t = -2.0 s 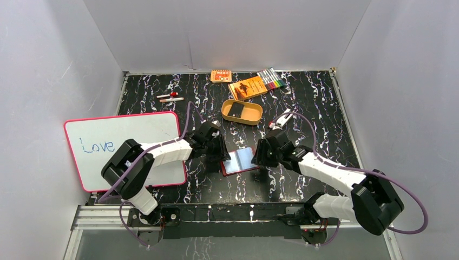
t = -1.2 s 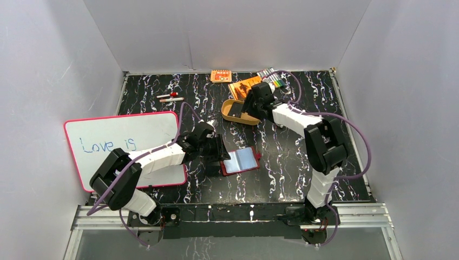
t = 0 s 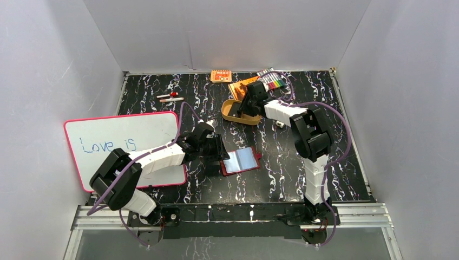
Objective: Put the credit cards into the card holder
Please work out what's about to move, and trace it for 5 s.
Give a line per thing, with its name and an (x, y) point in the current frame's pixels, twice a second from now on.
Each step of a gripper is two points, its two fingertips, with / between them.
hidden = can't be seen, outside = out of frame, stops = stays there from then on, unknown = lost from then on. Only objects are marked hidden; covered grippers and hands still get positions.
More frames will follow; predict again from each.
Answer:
black credit card: (236, 109) (236, 109) (237, 110) (238, 110) (239, 110) (243, 104) (248, 103) (252, 127) (256, 154) (266, 155) (258, 151)
robot's left gripper: (223, 158)/(229, 157) (223, 158)/(229, 157) (223, 158)/(229, 157) (223, 158)/(229, 157) (223, 158)/(229, 157) (223, 158)/(228, 157) (223, 148)/(228, 147) (226, 157)/(233, 157) (220, 167)/(226, 167) (222, 163)/(227, 163) (220, 160)/(226, 160)
robot's right gripper: (239, 109)/(244, 112) (240, 109)/(243, 111) (243, 110)/(245, 111) (245, 110)/(245, 110) (246, 107)/(246, 107) (246, 105)/(246, 105) (252, 94)/(252, 94) (259, 136)/(259, 136) (260, 145)/(260, 145) (270, 152)/(270, 152) (266, 145)/(266, 145)

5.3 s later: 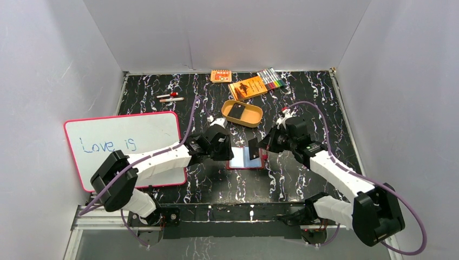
black credit card: (253, 149) (250, 153) (248, 156) (246, 156) (246, 156) (243, 156) (240, 157) (239, 157) stops
robot's right gripper: (257, 145)/(257, 145) (252, 150)/(252, 150) (252, 153)/(252, 153) (250, 154)/(250, 154) (250, 153)/(250, 153) (247, 154)/(247, 154) (244, 154)/(244, 154) (241, 156)/(245, 158) (236, 157)/(241, 159) (235, 157)/(244, 158) (244, 131)/(255, 133)

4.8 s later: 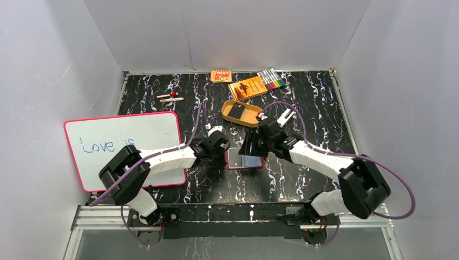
robot's left gripper: (222, 163)/(225, 163) (218, 144)/(233, 144) (209, 146)/(224, 147) stops
robot's right gripper: (239, 152)/(250, 153) (242, 110)/(253, 115) (238, 105)/(247, 110) (237, 108)/(245, 112) (239, 111)/(243, 113) (242, 111)/(244, 113) (243, 110)/(244, 110) (243, 109)/(243, 109) (242, 110)/(242, 110) (241, 114)/(246, 118) (242, 116)/(247, 119)

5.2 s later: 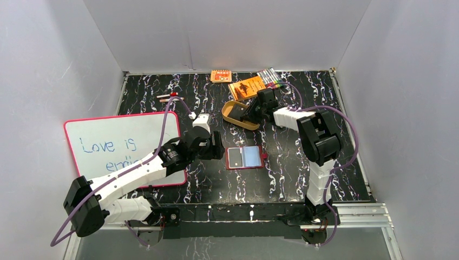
tan oval tray: (242, 116) (242, 116) (242, 116) (242, 116) (242, 116) (242, 116) (242, 116) (249, 119) (254, 121) stops
black credit card: (239, 113) (241, 114) (241, 115) (241, 115) (240, 115) (242, 116) (244, 117) (251, 120) (257, 122) stops
black credit card: (235, 112) (235, 112) (235, 112) (234, 112) (234, 112) (234, 112) (234, 112) (241, 115) (246, 117) stops
robot's left gripper: (209, 149)/(224, 149) (209, 149)/(224, 149) (209, 149)/(224, 149) (210, 149)/(225, 150) (210, 149)/(225, 150) (210, 149)/(225, 150) (210, 149)/(225, 150) (210, 151)/(225, 151) (211, 150)/(226, 151) (224, 120)/(238, 119) (224, 123)/(235, 123)
robot's right gripper: (242, 116)/(246, 118) (244, 117)/(248, 120) (240, 114)/(246, 118) (237, 113)/(244, 117) (236, 113)/(240, 115) (236, 114)/(240, 115) (247, 117)/(252, 118) (254, 123)/(260, 123) (260, 120)/(270, 120) (253, 117)/(262, 119) (255, 122)/(263, 124)

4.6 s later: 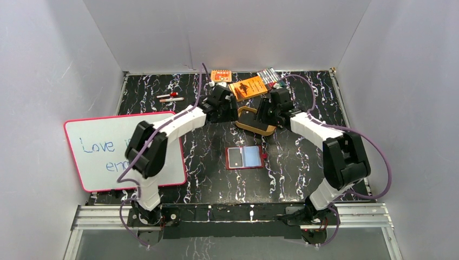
tan oval tray: (255, 121) (256, 120) (256, 120) (255, 122) (251, 127) (248, 127) stops
black credit card: (258, 122) (259, 122) (259, 121) (257, 124) (254, 128) (251, 127) stops
black credit card: (247, 118) (248, 117) (248, 117) (247, 119) (243, 123) (239, 125) (237, 126) stops
robot's left gripper: (223, 120)/(237, 118) (224, 122)/(236, 122) (227, 113)/(242, 111) (235, 118)/(238, 118) (226, 128)/(228, 127) (222, 131)/(224, 130) (220, 130)/(226, 128) stops
robot's right gripper: (254, 119)/(263, 121) (255, 122)/(263, 125) (256, 120)/(265, 122) (257, 120)/(265, 123) (251, 124)/(259, 127) (244, 126)/(251, 129) (242, 120)/(250, 123) (235, 123)/(245, 125) (237, 125)/(245, 127) (240, 125)/(243, 125) (243, 125)/(243, 125)

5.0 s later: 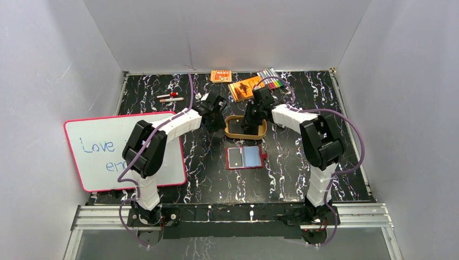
black credit card: (247, 127) (249, 126) (250, 122) (254, 127) (260, 136) (263, 153) (263, 162) (262, 163) (261, 162) (259, 162) (256, 162)
robot's left gripper: (217, 130)/(223, 127) (216, 129)/(222, 127) (216, 129)/(221, 127) (216, 124)/(221, 122) (212, 122)/(224, 116) (227, 152)/(240, 151) (228, 156)/(239, 156) (227, 161)/(237, 161) stops
robot's right gripper: (243, 125)/(243, 125) (245, 123)/(245, 123) (244, 120)/(244, 120) (253, 110)/(253, 110) (264, 128)/(264, 128) (268, 157)/(268, 157) (267, 158)/(267, 158) (265, 156)/(265, 156) (265, 153)/(265, 153) (262, 157)/(262, 157) (258, 156)/(258, 156)

